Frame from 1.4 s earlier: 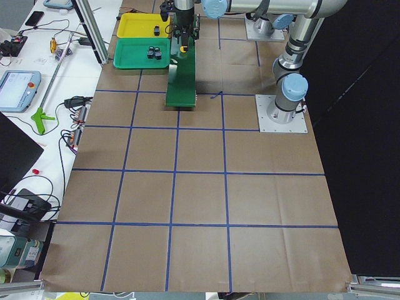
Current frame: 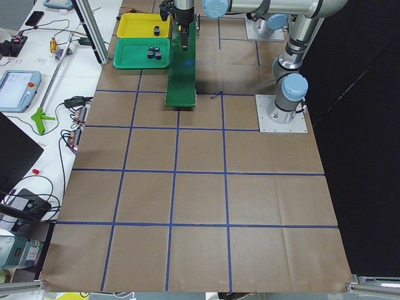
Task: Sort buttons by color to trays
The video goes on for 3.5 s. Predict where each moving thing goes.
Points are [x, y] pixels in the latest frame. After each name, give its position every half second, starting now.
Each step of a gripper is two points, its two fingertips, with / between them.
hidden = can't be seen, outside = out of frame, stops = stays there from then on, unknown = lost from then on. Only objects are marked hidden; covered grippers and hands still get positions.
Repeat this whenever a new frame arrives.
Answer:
yellow push button: [181, 27] [165, 21] [152, 19] [145, 27] stops
robot's right gripper: [186, 31]/[180, 30] [173, 17]/[167, 16] [154, 22]/[148, 21] [151, 24]/[141, 22] [162, 15]/[150, 11] [179, 11]/[172, 4] [189, 1]/outside outside

